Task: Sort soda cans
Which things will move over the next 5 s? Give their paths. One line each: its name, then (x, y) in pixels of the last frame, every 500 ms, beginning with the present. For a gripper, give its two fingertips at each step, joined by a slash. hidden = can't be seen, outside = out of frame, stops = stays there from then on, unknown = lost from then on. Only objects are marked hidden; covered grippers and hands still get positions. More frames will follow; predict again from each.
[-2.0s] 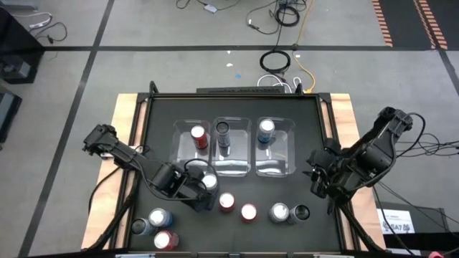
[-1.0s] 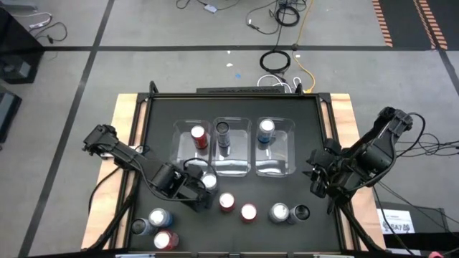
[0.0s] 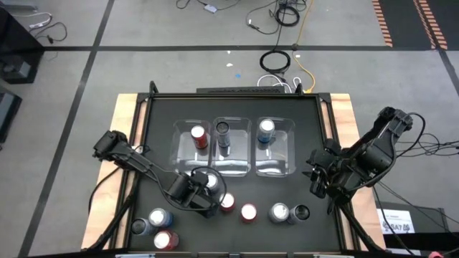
dark grey soda can: hidden hidden hidden (205, 204) (213, 173) (225, 148) (240, 147) (243, 143) (242, 138) stops
robot's left gripper: (193, 195)/(209, 203) (195, 196)/(207, 202) (195, 199)/(208, 205) (192, 195)/(204, 203) (197, 174)/(209, 182) (211, 136)/(223, 142) (228, 141)/(239, 148) (235, 132)/(247, 138) (236, 130)/(247, 136) stops

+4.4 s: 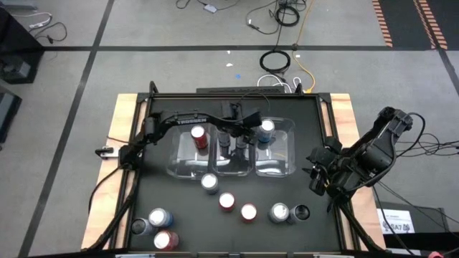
robot's left gripper: (236, 131)/(247, 137) (235, 127)/(246, 133) (235, 128)/(247, 134) (235, 127)/(247, 133) (234, 129)/(249, 137) (234, 132)/(249, 139) (228, 131)/(244, 138) (216, 146)/(233, 156) (203, 168)/(221, 175) (196, 183)/(215, 185) (203, 184)/(222, 187)

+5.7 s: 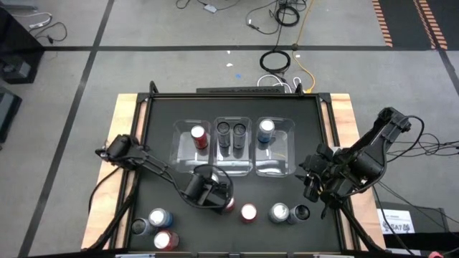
blue and silver soda can: (210, 184) hidden hidden hidden (263, 142) (267, 147) (265, 153) (264, 160) stops
robot's left gripper: (204, 187)/(222, 187) (205, 180)/(222, 180) (210, 183)/(226, 183) (222, 169)/(238, 172) (249, 130)/(263, 136) (260, 133)/(271, 142) (260, 135)/(270, 146) (266, 141)/(272, 156) (268, 138)/(273, 152) (266, 139)/(271, 154) (265, 142)/(270, 156)

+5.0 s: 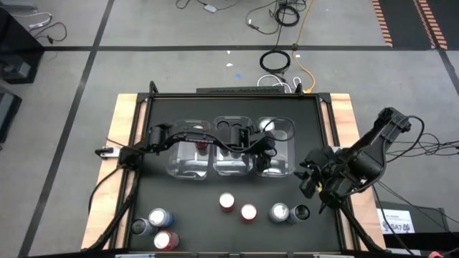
blue and silver soda can: (263, 161) (262, 161) (262, 161) (262, 161) (263, 161) (263, 161) (263, 161) (263, 159) (265, 155) (265, 154) (266, 152)
robot's right gripper: (294, 172)/(299, 164) (296, 156)/(303, 149) (287, 167)/(291, 161) (286, 155)/(287, 151) (285, 154)/(286, 150) (279, 145)/(281, 141) (277, 148)/(278, 144) (273, 154)/(273, 150) stops

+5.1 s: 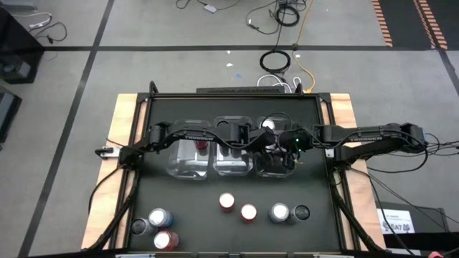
robot's left gripper: (264, 139)/(273, 155) (264, 139)/(273, 155) (262, 133)/(271, 148) (257, 121)/(267, 138) (211, 140)/(225, 156) (209, 169)/(221, 185) (188, 164)/(193, 182) (180, 165)/(180, 182) stops
robot's right gripper: (273, 154)/(273, 148) (275, 153)/(276, 147) (279, 150)/(280, 143) (280, 150)/(281, 144) (283, 155)/(284, 150) (280, 154)/(279, 151) (260, 169)/(261, 167) (257, 194)/(258, 193) (251, 206)/(253, 205) (253, 195)/(257, 193) (260, 198)/(270, 188)

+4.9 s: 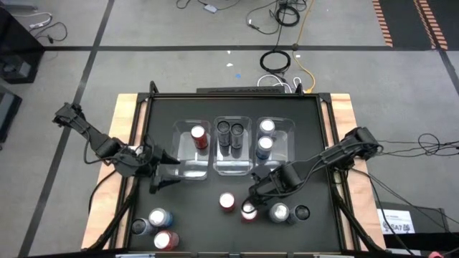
blue and silver soda can: (278, 213) (278, 213) (278, 213) (278, 213) hidden hidden hidden (281, 162) (283, 144) (283, 137) (281, 139)
robot's right gripper: (258, 193)/(267, 186) (264, 209)/(275, 196) (271, 213)/(281, 200) (272, 216)/(282, 201) (277, 220)/(284, 204) (277, 220)/(283, 205) (276, 217)/(283, 204) (282, 183)/(292, 173) (286, 140)/(297, 131) (282, 131)/(291, 121) (280, 137)/(288, 128)

